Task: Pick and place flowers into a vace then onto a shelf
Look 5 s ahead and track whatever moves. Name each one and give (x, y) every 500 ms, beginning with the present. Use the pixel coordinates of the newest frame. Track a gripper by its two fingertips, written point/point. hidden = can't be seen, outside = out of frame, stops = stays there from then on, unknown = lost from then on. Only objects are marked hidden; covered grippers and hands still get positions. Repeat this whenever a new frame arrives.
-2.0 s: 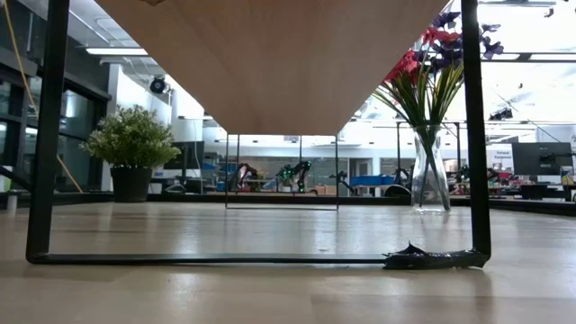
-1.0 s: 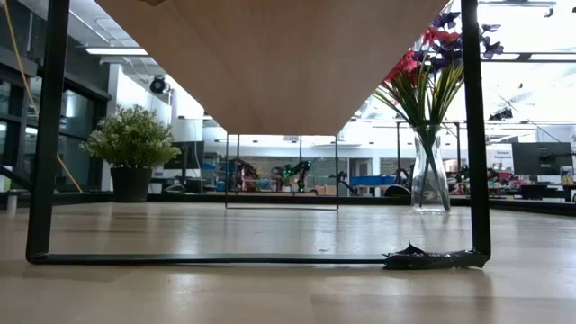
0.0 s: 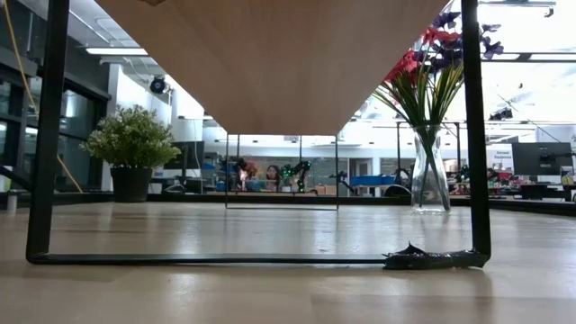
robot's left gripper: (170, 31)/(202, 9) (138, 25)/outside (131, 54)/(165, 36) (124, 68)/(159, 51) (115, 78)/(152, 64) (111, 80)/(148, 67) stops
robot's right gripper: outside outside outside outside (559, 64)/(559, 64) (550, 89)/(550, 89) (544, 85)/(544, 85) (520, 73)/(520, 73) (515, 92)/(515, 92) (507, 78)/(507, 78) (522, 54)/(522, 54)

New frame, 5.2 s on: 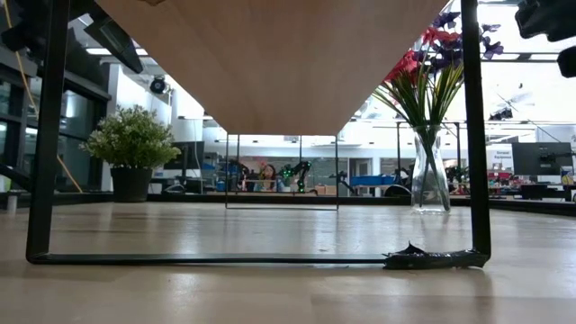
robot's left gripper: (111, 81)/(148, 68) (111, 81)/(148, 68) (113, 82)/(149, 68) (108, 84)/(145, 73) (108, 84)/(142, 75) (110, 85)/(144, 73) (103, 87)/(136, 76) (83, 74)/(105, 51) (86, 70)/(107, 46) (84, 71)/(106, 49) (84, 70)/(105, 51)
robot's right gripper: (522, 33)/(522, 33) outside outside outside outside outside outside outside (556, 127)/(556, 127) (554, 141)/(554, 141) (542, 179)/(542, 179)

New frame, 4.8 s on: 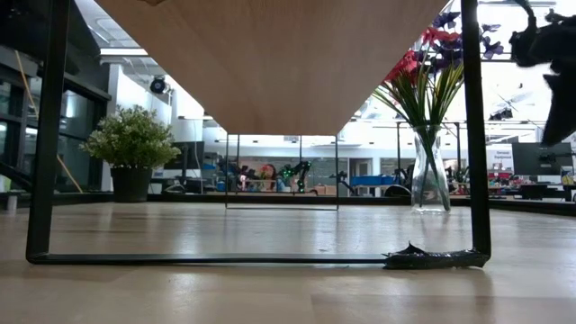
robot's left gripper: (84, 71)/(105, 51) (82, 72)/(104, 52) (74, 75)/(97, 57) (74, 75)/(97, 58) (74, 75)/(97, 58) (74, 75)/(97, 59) (74, 75)/(96, 60) (74, 75)/(96, 60) (70, 76)/(92, 63) stops
robot's right gripper: (551, 144)/(551, 144) (523, 193)/(523, 193) (477, 188)/(477, 188) (460, 192)/(460, 192) (446, 178)/(448, 180) (435, 164)/(444, 173) (423, 148)/(435, 158) (413, 143)/(427, 152) (414, 150)/(428, 158) (416, 144)/(430, 152) (411, 141)/(425, 148)

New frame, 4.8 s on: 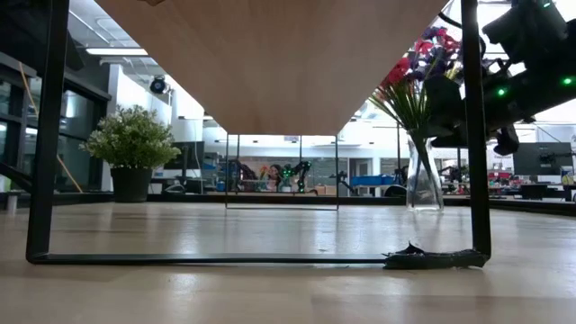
robot's right gripper: (413, 136)/(427, 144) (411, 144)/(425, 151) (411, 150)/(425, 156) (408, 156)/(420, 163) (409, 159)/(420, 166) (407, 161)/(422, 174) (407, 156)/(428, 170) (409, 150)/(432, 161) (402, 148)/(425, 156) (397, 147)/(419, 153) (396, 147)/(418, 155)

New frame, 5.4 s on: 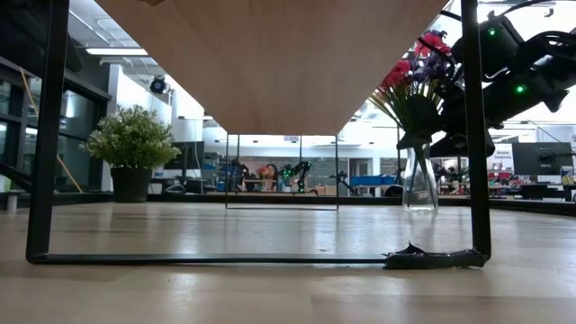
glass vase with flowers: (421, 118) (421, 117) (423, 116) (405, 76) (409, 23) hidden hidden hidden hidden hidden hidden
robot's left gripper: (61, 79)/(87, 67) (61, 79)/(87, 67) (61, 79)/(87, 68) (52, 82)/(77, 73) (41, 85)/(64, 79) (41, 85)/(64, 78) (40, 86)/(63, 78) (33, 87)/(54, 81) (15, 91)/(32, 85) outside outside
robot's right gripper: (396, 146)/(418, 155) (400, 147)/(415, 154) (404, 147)/(417, 151) (388, 120)/(401, 124) (388, 58)/(401, 60) (421, 17)/(433, 22) outside outside outside outside outside

